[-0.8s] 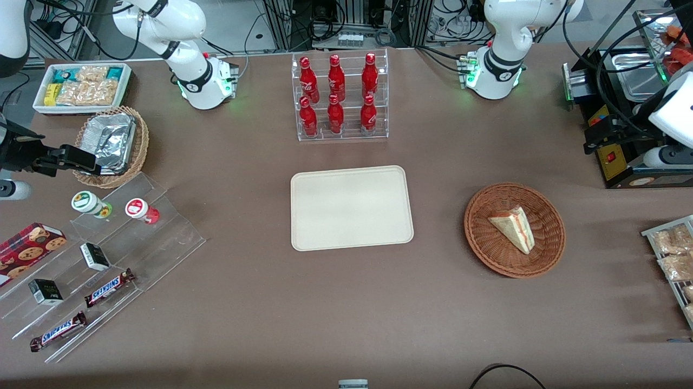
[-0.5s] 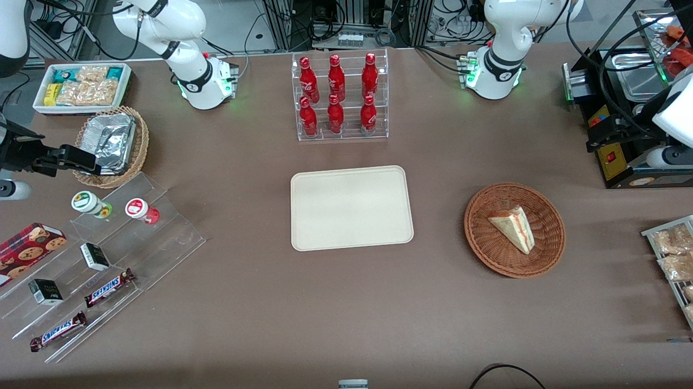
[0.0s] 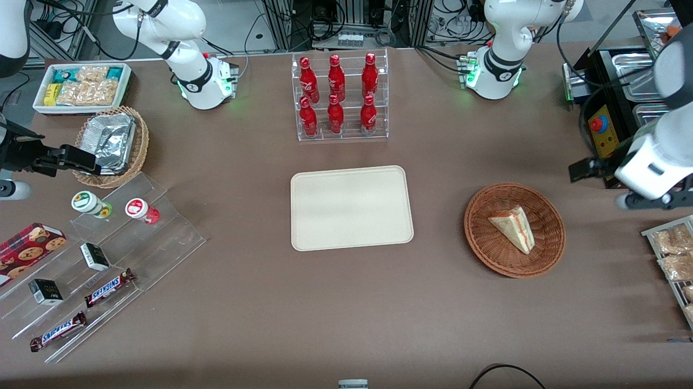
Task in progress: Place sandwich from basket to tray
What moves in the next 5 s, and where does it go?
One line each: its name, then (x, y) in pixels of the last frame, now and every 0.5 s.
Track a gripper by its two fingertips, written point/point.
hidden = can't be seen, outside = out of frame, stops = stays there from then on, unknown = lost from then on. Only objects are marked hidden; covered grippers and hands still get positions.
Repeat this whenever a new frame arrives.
triangular sandwich: (513, 228) (513, 228) (513, 228) (513, 228) (513, 228) (513, 228) (513, 228) (513, 228) (506, 226) (444, 224) (380, 216)
gripper: (574, 177)/(617, 174) (548, 216)/(579, 201) (525, 228)/(548, 210) (517, 224)/(539, 207) (510, 228)/(532, 211) (505, 229)/(526, 213) (502, 228)/(521, 214) (508, 223)/(515, 218) (505, 217)/(511, 214) (440, 210)/(447, 209) (373, 197)/(379, 196)

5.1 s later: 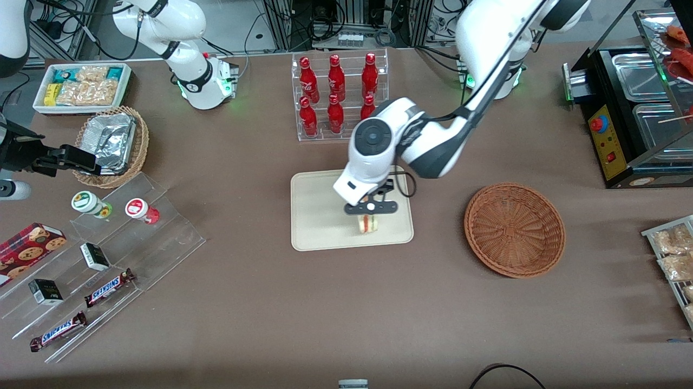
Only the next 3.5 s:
triangular sandwich: (367, 214) (350, 211) stops
gripper: (364, 197)/(370, 196) (348, 199)/(353, 199) (344, 198)/(351, 198) (332, 202)/(358, 202) (359, 211)/(392, 205) (426, 209)/(462, 199) (484, 185)/(525, 179) (530, 162)/(573, 159)

